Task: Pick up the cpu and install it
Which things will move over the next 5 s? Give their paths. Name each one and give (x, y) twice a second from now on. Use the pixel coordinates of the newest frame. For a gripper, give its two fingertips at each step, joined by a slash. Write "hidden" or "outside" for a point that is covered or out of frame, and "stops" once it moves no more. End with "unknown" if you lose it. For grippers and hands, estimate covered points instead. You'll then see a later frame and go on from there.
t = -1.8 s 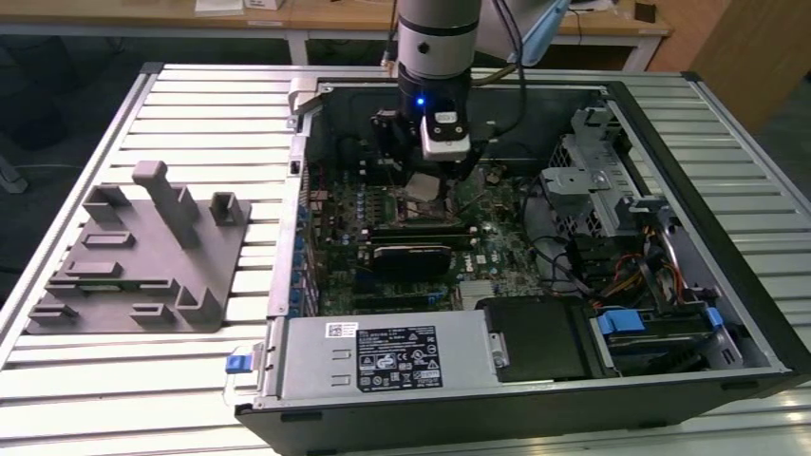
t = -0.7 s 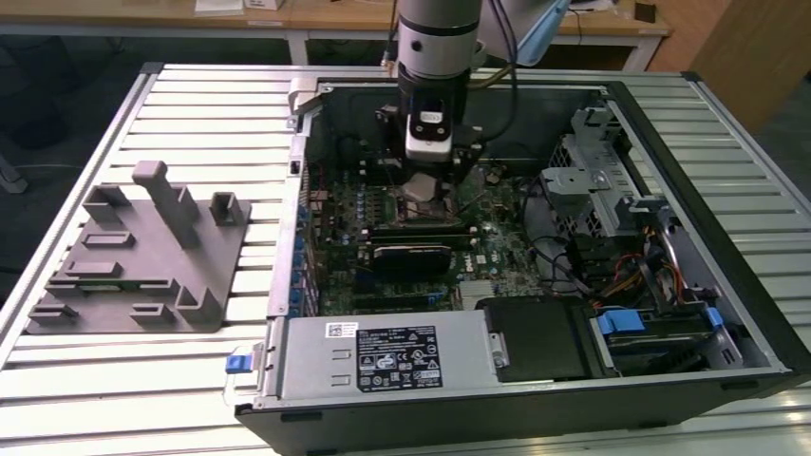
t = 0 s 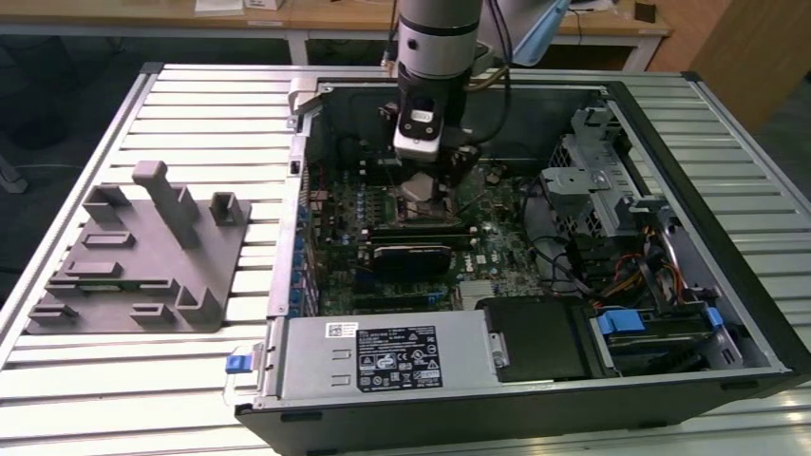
gripper: (435, 198)/(410, 182) (433, 199)/(410, 181) (432, 200)/(411, 181) (430, 201)/(411, 180) (428, 201)/(412, 180) (426, 201)/(413, 179) (424, 202)/(414, 179) (422, 202)/(414, 178) stops

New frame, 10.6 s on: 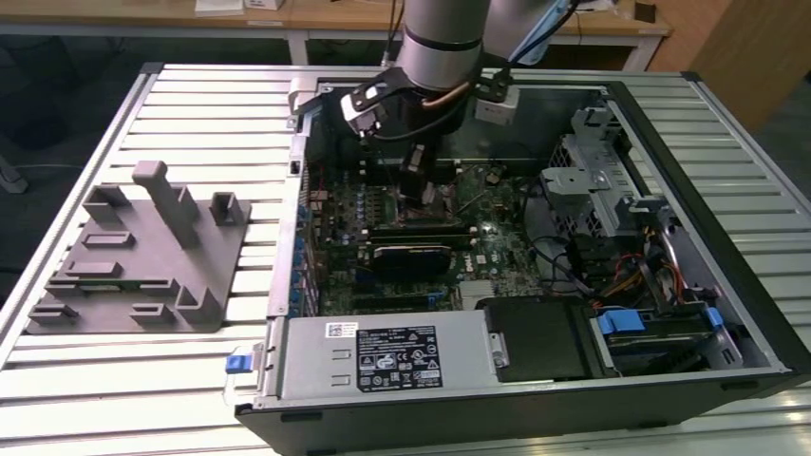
gripper: (413, 206)/(422, 184) (417, 207)/(425, 185) (420, 209)/(425, 186) (424, 210)/(428, 187) stops

